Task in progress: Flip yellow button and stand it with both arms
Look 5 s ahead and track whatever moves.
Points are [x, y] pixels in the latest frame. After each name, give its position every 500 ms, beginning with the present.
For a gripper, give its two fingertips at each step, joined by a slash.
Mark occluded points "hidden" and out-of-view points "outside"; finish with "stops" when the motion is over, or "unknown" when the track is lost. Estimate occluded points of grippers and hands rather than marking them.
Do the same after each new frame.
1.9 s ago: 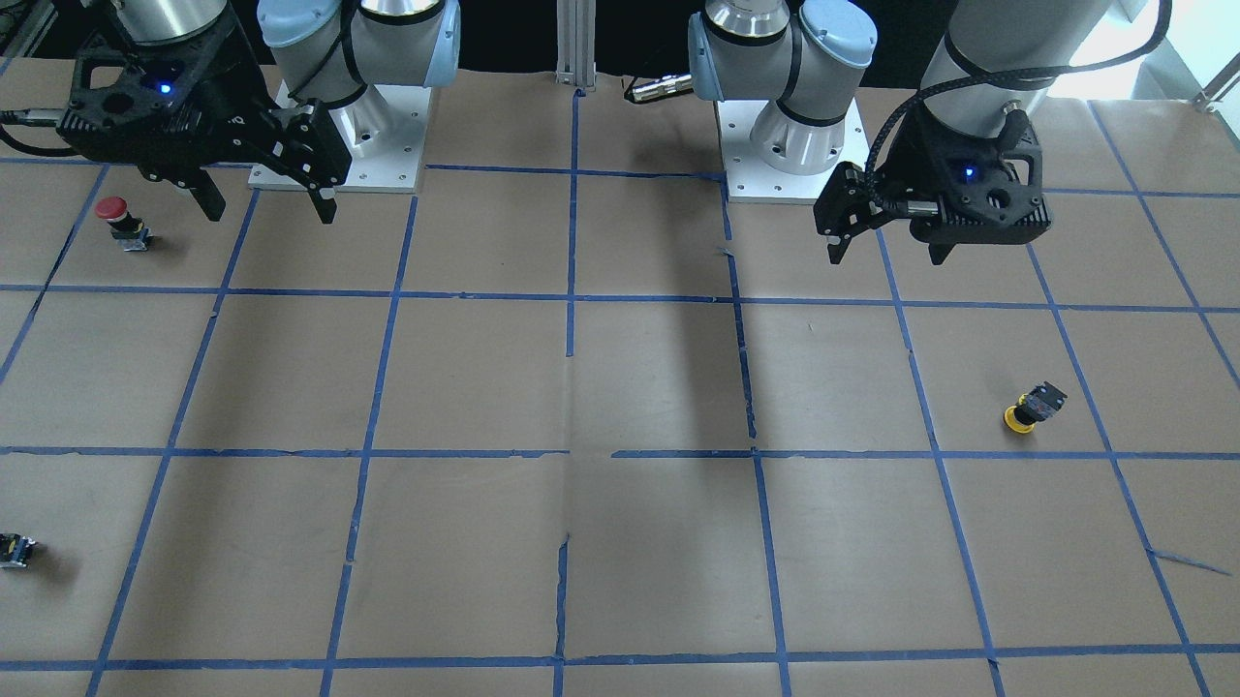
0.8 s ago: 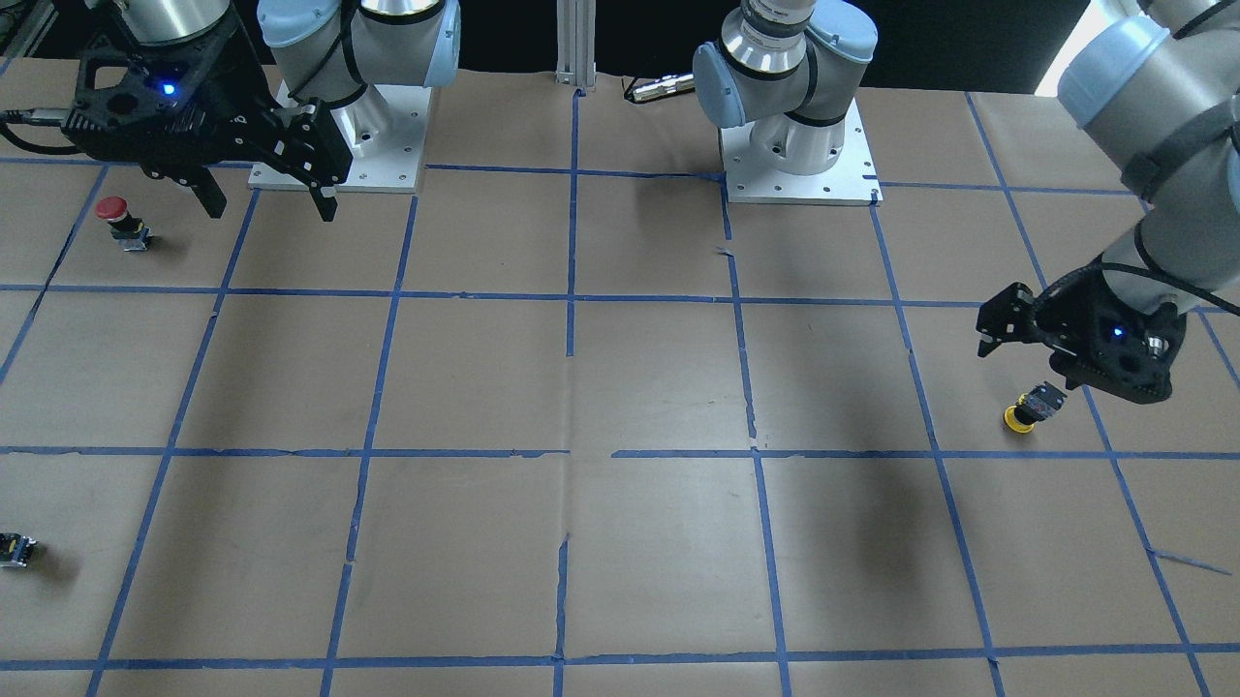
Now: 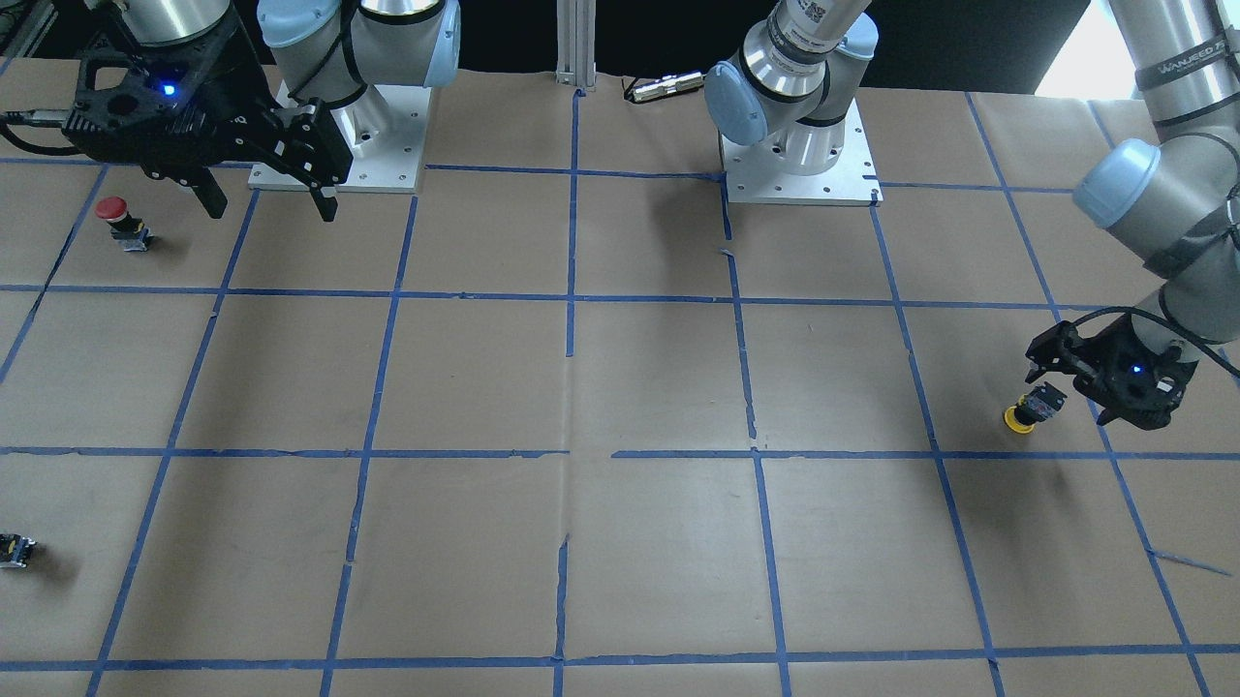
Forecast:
yellow push button: [1035, 407] [1035, 407] [1035, 407] [1023, 401] [959, 377] [829, 329] [719, 273] [609, 218] [550, 181] [544, 170] [543, 169]
robot's left gripper: [1091, 418]/[1026, 380] [1065, 416]/[1004, 379] [1057, 421]/[1011, 394] [1053, 415]/[1025, 399] [982, 388]/[955, 371] [842, 337]/[816, 316] [716, 300]/[697, 273] [601, 235]/[589, 202] [552, 192]/[547, 158] [547, 181]/[546, 146] [544, 179]/[545, 144]
robot's right gripper: [327, 215]/[227, 212] [331, 217]/[232, 214] [333, 217]/[233, 216] [331, 218]/[231, 215] [329, 219]/[229, 217] [330, 219]/[231, 218] [296, 230]/[206, 230] [328, 200]/[271, 209] [383, 171]/[358, 164] [421, 156]/[417, 125] [491, 159]/[480, 119]

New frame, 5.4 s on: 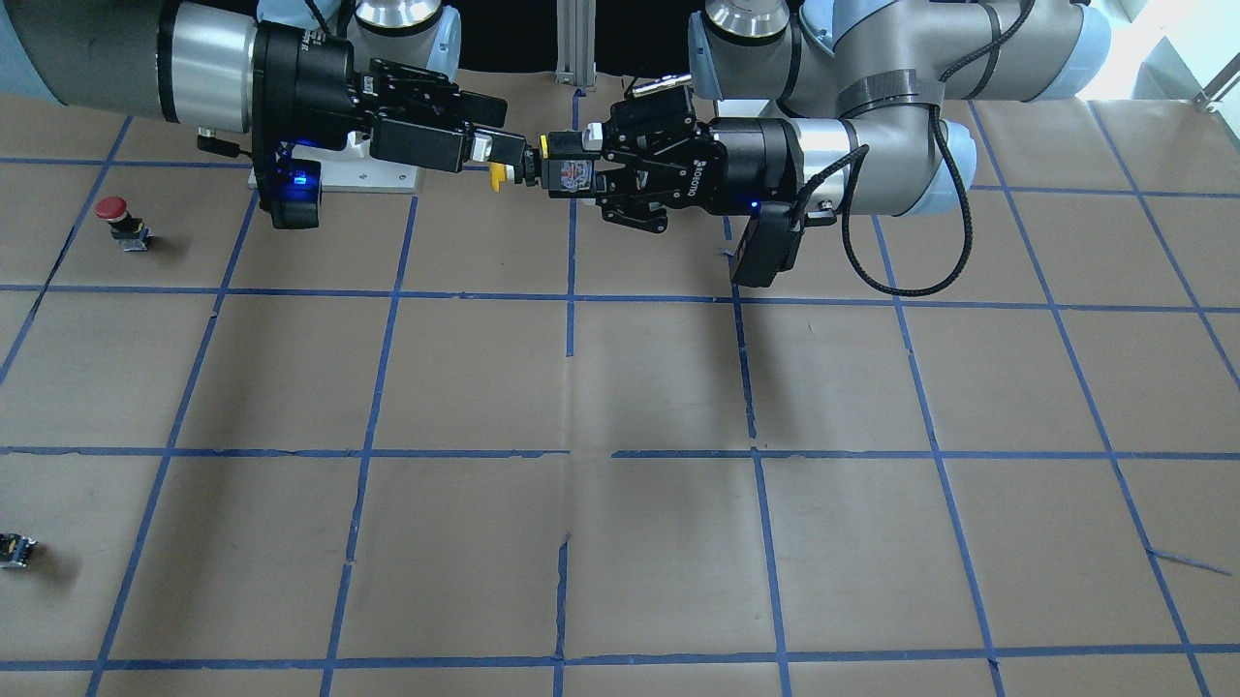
yellow push button: [542, 168] [542, 168] [541, 167] [533, 168] [501, 177] [469, 185] [421, 200] [297, 253] [173, 305] [93, 337] [83, 338]
robot's left gripper: [543, 181]/[544, 146] [543, 181]/[544, 147] [543, 180]/[544, 145] [543, 177]/[544, 142] [544, 178]/[544, 142] [558, 193]/[560, 120] [578, 212]/[567, 137] [646, 277]/[600, 220] [791, 335]/[716, 304] [894, 316]/[804, 299] [912, 276]/[819, 264]
robot's right gripper: [522, 148]/[506, 115] [521, 163]/[507, 133] [516, 173]/[504, 142] [519, 168]/[511, 149] [516, 165]/[508, 147] [488, 176]/[482, 157] [368, 215]/[359, 193] [266, 262]/[251, 237] [143, 323]/[128, 297] [59, 347]/[55, 319] [53, 346]/[52, 319]

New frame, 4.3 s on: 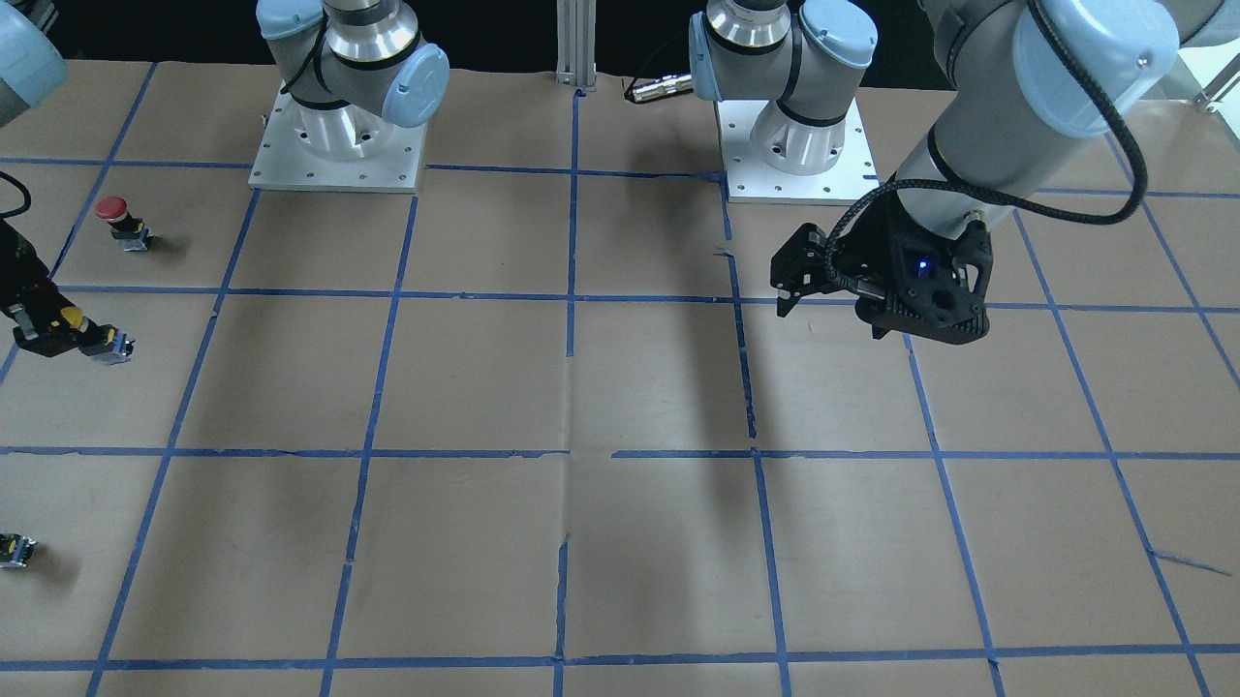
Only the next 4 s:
robot's left gripper: [867, 330]/[781, 309] [908, 288]/[815, 275] [920, 263]/[826, 253] stops
robot's right gripper: [80, 343]/[70, 316] [52, 346]/[52, 318] [54, 345]/[54, 317] [52, 348]/[53, 310] [33, 337]/[38, 288] [3, 297]/[0, 236] [77, 260]/[44, 190] [310, 187]/[229, 153] [359, 181]/[261, 170]

